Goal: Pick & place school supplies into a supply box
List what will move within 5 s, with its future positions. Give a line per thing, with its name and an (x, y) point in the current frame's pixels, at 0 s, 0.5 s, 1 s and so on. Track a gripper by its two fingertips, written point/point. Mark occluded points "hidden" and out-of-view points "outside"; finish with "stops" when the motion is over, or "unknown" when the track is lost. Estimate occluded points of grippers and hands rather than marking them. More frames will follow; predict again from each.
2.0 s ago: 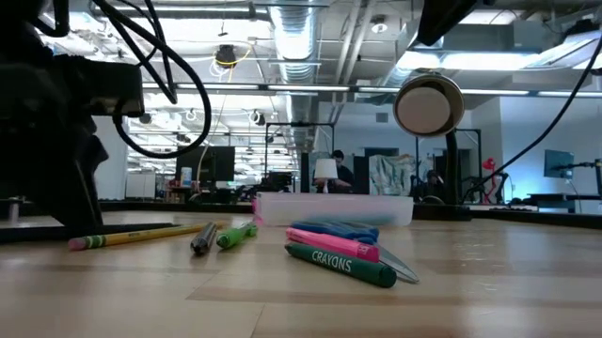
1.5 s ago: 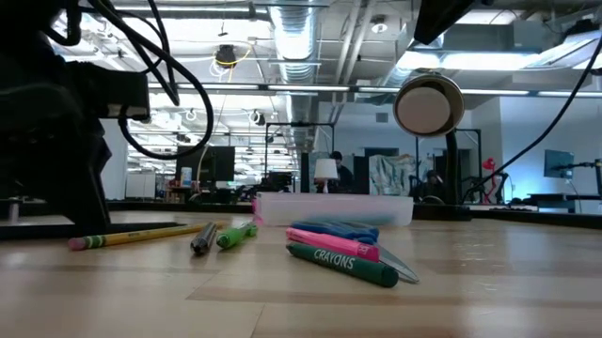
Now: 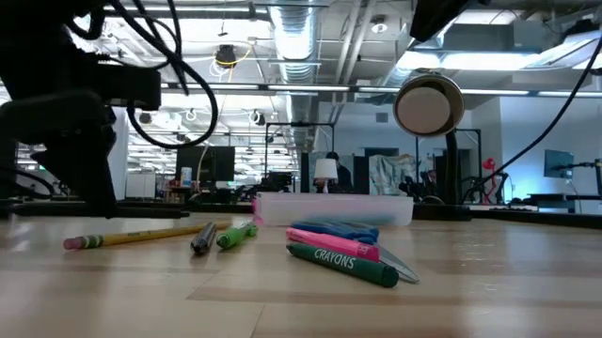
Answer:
black pen: (100, 211) (186, 198) (272, 184) (340, 170) hidden hidden hidden hidden hidden hidden hidden
robot's left gripper: (118, 208)/(118, 209) (218, 168)/(219, 168) (302, 159)/(303, 158) (344, 168)/(345, 167) (321, 183)/(328, 180) (310, 126)/(315, 117) (220, 85)/(216, 78) (149, 107)/(143, 99) (151, 95)/(147, 85) stops
robot's right gripper: (414, 38)/(420, 41) (412, 37)/(418, 41) (405, 33)/(411, 37) (407, 28)/(413, 34) (409, 23)/(416, 30) (391, 33)/(400, 41) (335, 95)/(346, 104) (302, 129)/(317, 139) (336, 180)/(354, 185) (328, 180)/(345, 185) (322, 183)/(338, 188)

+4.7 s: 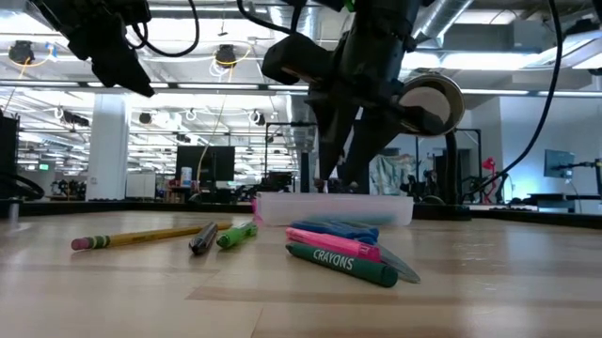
blue-handled scissors: (356, 243) (356, 243) (356, 243) (356, 243) (362, 241) (392, 242) (422, 243) (449, 242) (435, 222) (406, 187) (378, 166)
pink highlighter: (333, 244) (333, 244) (333, 244) (331, 244) (324, 244) (319, 246) (313, 247) stops
dark green crayon: (342, 264) (342, 264) (342, 264) (342, 264) (341, 264) (332, 265) (324, 266) (317, 267) stops
robot's left gripper: (154, 94)/(150, 84) (154, 94)/(150, 84) (154, 94)/(150, 84) (153, 94)/(150, 83) (153, 94)/(150, 83) (153, 93)/(150, 83) (153, 94)/(152, 83) (155, 94)/(154, 84) (155, 94)/(154, 84) (161, 91)/(162, 81) (167, 84)/(169, 73)
robot's right gripper: (325, 180)/(342, 185) (324, 199)/(342, 205) (316, 198)/(350, 208) (315, 195)/(343, 204) (308, 234)/(336, 242) (342, 246)/(362, 248) (373, 250)/(384, 249) (371, 239)/(380, 239) (365, 224)/(373, 224) (349, 193)/(357, 193) (326, 146)/(334, 148)

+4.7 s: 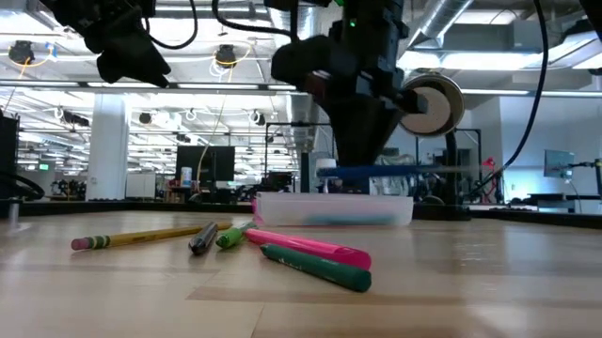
yellow pencil: (150, 236) (150, 236) (150, 236) (150, 236) (150, 236) (150, 236) (150, 236) (150, 236) (150, 236) (150, 236) (168, 236)
blue-handled scissors: (395, 171) (367, 163) (339, 155) (318, 158) (318, 179) (322, 202) (325, 210) stops
robot's left gripper: (168, 84)/(170, 73) (167, 84)/(169, 73) (167, 84)/(168, 72) (168, 84)/(170, 72) (169, 85)/(173, 74) (169, 85)/(174, 75) (169, 85)/(174, 75) (164, 83)/(166, 69) (175, 100)/(176, 85) (185, 110)/(181, 94) (175, 158)/(169, 144)
robot's right gripper: (350, 177)/(358, 177) (312, 134)/(319, 136) (299, 140)/(302, 140) (286, 152)/(288, 152) (292, 176)/(292, 175) (295, 184)/(294, 182) (288, 174)/(289, 171) (274, 133)/(278, 134) (271, 94)/(274, 99) (316, 14)/(318, 25) (379, 8)/(381, 21)

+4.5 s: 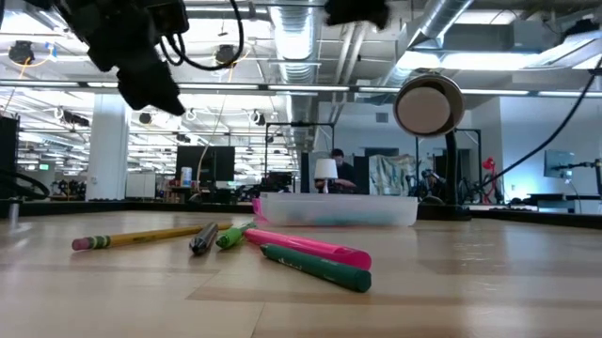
yellow pencil: (150, 236) (168, 236) (187, 237) (195, 238) (195, 238) (193, 238) (163, 237) (80, 232) (69, 229) stops
robot's left gripper: (185, 110)/(181, 94) (175, 158)/(169, 144) (176, 223)/(179, 218) (187, 221)/(195, 217) (207, 215)/(224, 211) (199, 233)/(215, 230) (178, 240)/(188, 239) (139, 228)/(142, 228) (147, 205)/(149, 204) (71, 200)/(58, 202) (46, 212)/(29, 217)
robot's right gripper: (316, 14)/(318, 25) (379, 8)/(381, 21) (407, 11)/(407, 23) (422, 15)/(421, 27) (419, 15)/(420, 27) (423, 22)/(423, 33) (425, 28)/(425, 38) stops

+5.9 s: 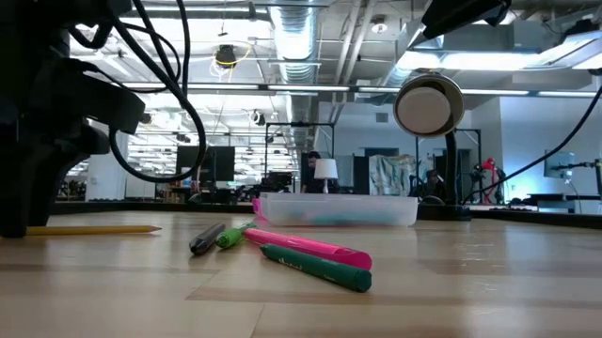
yellow pencil: (71, 229) (71, 229) (71, 229) (71, 229) (69, 230) (69, 231) (93, 225) (162, 186) (257, 152) (308, 158) hidden
robot's left gripper: (30, 244)/(13, 249) (27, 246)/(12, 249) (38, 244)/(26, 247) (38, 244)/(26, 248) (35, 245)/(31, 247) (40, 241)/(39, 242) (85, 221)/(85, 221) (154, 192)/(154, 192) (281, 140)/(281, 140) (320, 155)/(320, 155) (326, 159)/(327, 158)
robot's right gripper: (426, 26)/(426, 37) (426, 26)/(427, 36) (426, 26)/(427, 36) (426, 28)/(426, 39) (423, 36)/(424, 46) (423, 37)/(423, 47) (423, 38)/(423, 47) (423, 38)/(424, 47) (424, 39)/(425, 48) (423, 40)/(426, 51) (413, 46)/(417, 56)

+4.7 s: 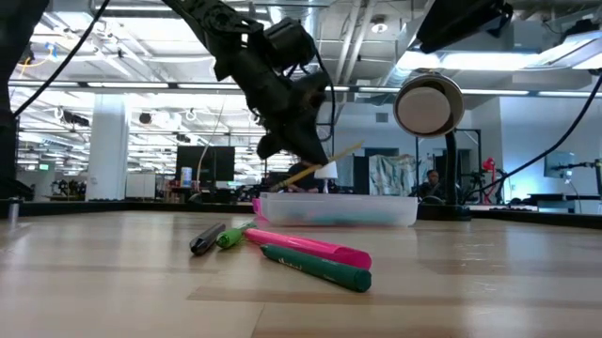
pink highlighter: (309, 248) (309, 248) (309, 248) (309, 248) (309, 248) (309, 248) (326, 248) (343, 249) (379, 247) (441, 242) (464, 240)
dark green crayon: (317, 267) (317, 267) (317, 267) (317, 267) (317, 267) (317, 267) (221, 279) (125, 291) (67, 299) hidden hidden
gray and black pen: (207, 238) (207, 238) (207, 238) (207, 238) (207, 238) (207, 238) (194, 238) (181, 238) (173, 238) stops
light green mechanical pencil: (236, 235) (236, 235) (236, 235) (236, 235) (236, 235) (236, 235) (221, 235) (206, 235) (198, 235) stops
robot's left gripper: (323, 162)/(323, 162) (324, 161)/(328, 156) (309, 145)/(313, 135) (227, 111)/(222, 103) (143, 133)/(136, 124) (140, 114)/(135, 105) (141, 113)/(136, 104) (142, 114)/(136, 105) (143, 115)/(138, 106) (146, 114)/(143, 106) (161, 102)/(160, 92)
robot's right gripper: (420, 42)/(423, 52) (412, 46)/(416, 56) (417, 41)/(420, 55) (304, 49)/(313, 72) (257, 126)/(273, 145) (259, 188)/(279, 199) (267, 202)/(286, 210) (277, 242)/(296, 247) (340, 260)/(350, 259) (407, 269)/(413, 268) (423, 254)/(428, 253)

